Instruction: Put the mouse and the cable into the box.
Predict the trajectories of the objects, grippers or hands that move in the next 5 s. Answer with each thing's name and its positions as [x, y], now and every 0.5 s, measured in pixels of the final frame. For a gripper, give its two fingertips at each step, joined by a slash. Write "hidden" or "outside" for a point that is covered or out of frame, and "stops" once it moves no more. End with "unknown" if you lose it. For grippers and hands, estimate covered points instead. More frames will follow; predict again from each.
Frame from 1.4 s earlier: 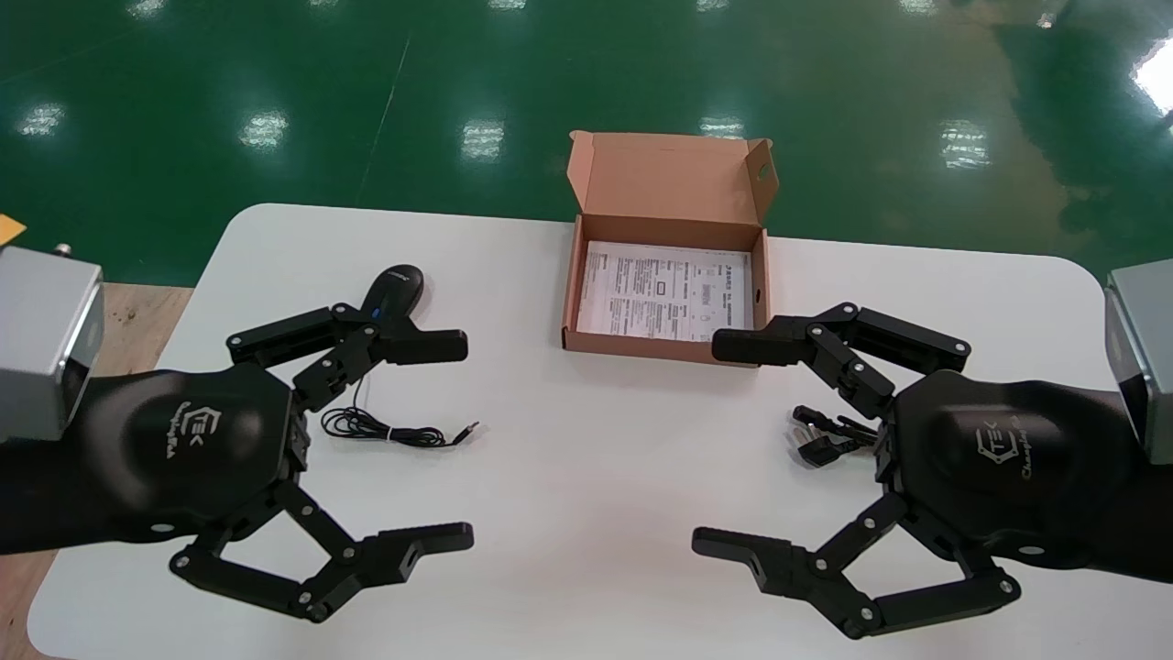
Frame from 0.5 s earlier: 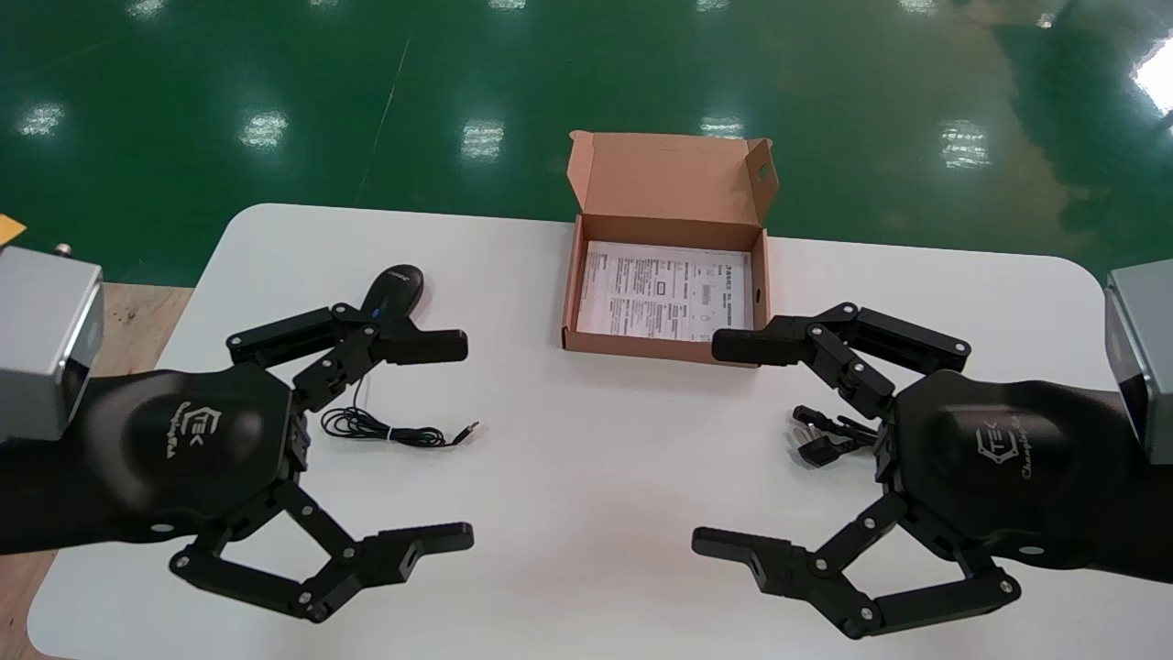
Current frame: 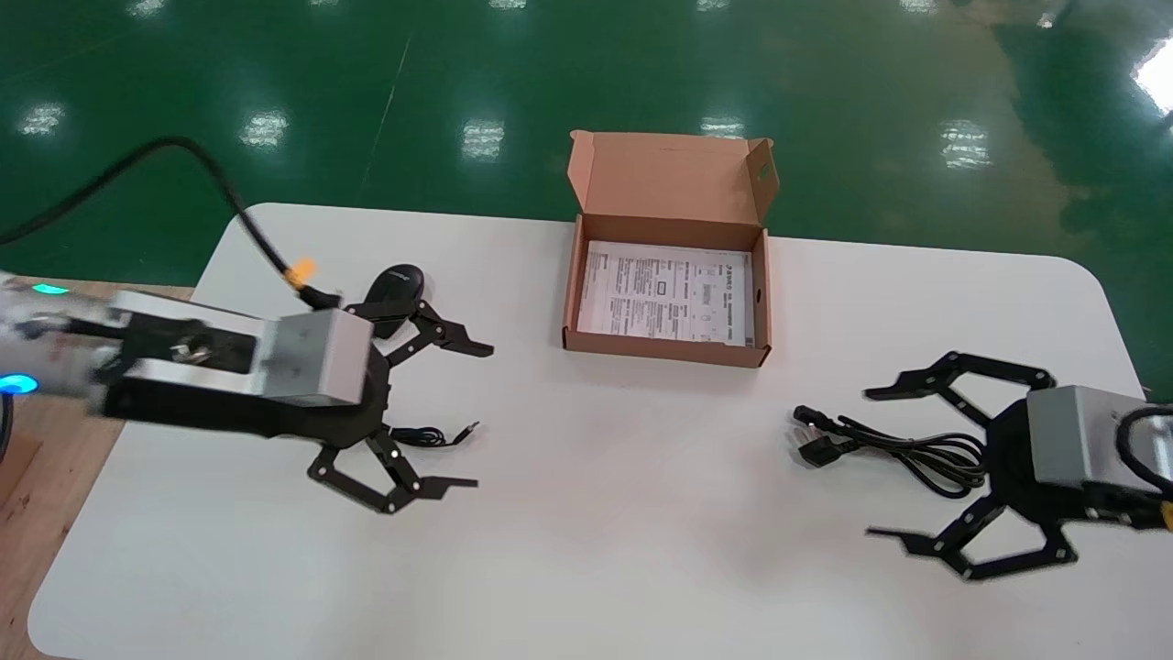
black wired mouse: [390, 301] [390, 301] [390, 301] [390, 301] [390, 300] [390, 299] [390, 296] [387, 279] [338, 74] [316, 11] [341, 5]
black power cable: [891, 453] [891, 453] [891, 453] [891, 453] [890, 452] [889, 451] [889, 451] [873, 356] [722, 254] [678, 248] [672, 262]
robot's left gripper: [463, 491]/[479, 391] [410, 484]/[442, 410] [389, 472]/[418, 404] [379, 468]/[406, 402] [382, 466]/[407, 406] [393, 454]/[408, 417] [401, 441]/[406, 428] [394, 324]/[396, 317] outside outside outside
robot's right gripper: [864, 507]/[864, 404] [946, 511]/[930, 424] [935, 489]/[921, 410] [919, 471]/[909, 397] [917, 469]/[907, 400] [909, 458]/[903, 412] [904, 443]/[901, 426] [883, 351]/[882, 343] [748, 212]/[747, 204] [688, 233]/[687, 226] [679, 242]/[678, 235]

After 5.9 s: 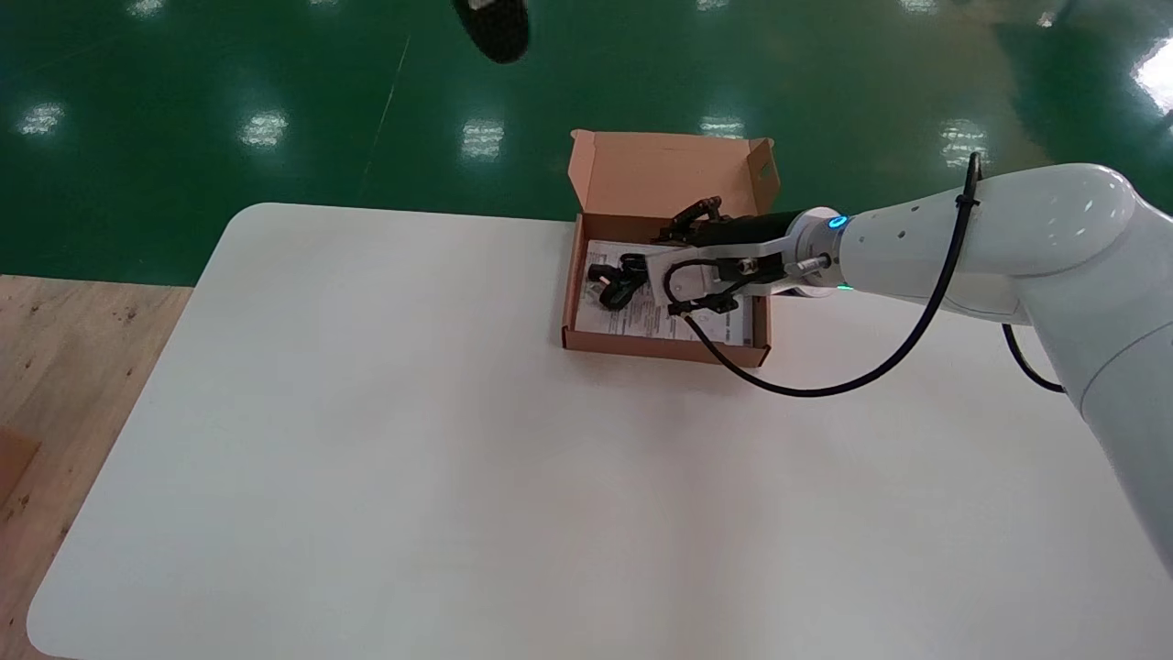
black wired mouse: [491, 20] [547, 119] [603, 218] [648, 298] [651, 303] [660, 308] stops
robot's left gripper: outside [712, 53]/[713, 44] [730, 152]/[730, 144] [697, 219]/[698, 213] [680, 278]/[681, 273] [671, 291]/[672, 286] [669, 301]/[670, 296] [663, 306]/[664, 299] [661, 314]/[665, 289] [667, 357]/[668, 299] [677, 399]/[661, 319]
robot's right gripper: [692, 233]/[690, 215] [837, 142]/[848, 88] [953, 176]/[976, 95] [972, 190]/[996, 103] [993, 197]/[1017, 109] [1078, 212]/[1104, 122] outside outside outside [1094, 217]/[1127, 124] [930, 238]/[965, 152]

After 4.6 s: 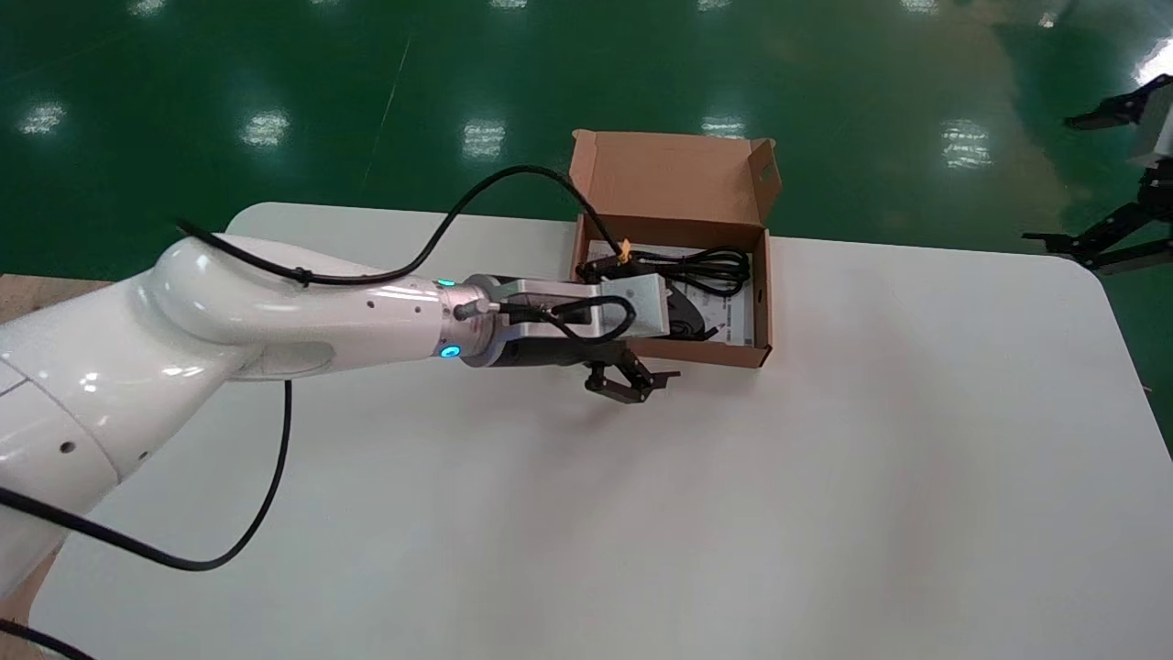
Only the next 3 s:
robot's left gripper: [671, 369]/[669, 306] [674, 402]/[655, 319] [626, 412]/[600, 316] [518, 470]/[503, 342] [437, 553]/[439, 390] [447, 541]/[446, 383] [451, 535]/[449, 380]
robot's right gripper: [1057, 219]/[1092, 129] [904, 245]/[940, 159] [802, 297]/[836, 206] [738, 410]/[761, 292] [721, 536]/[730, 377] [723, 517]/[733, 365] [723, 510]/[734, 360]

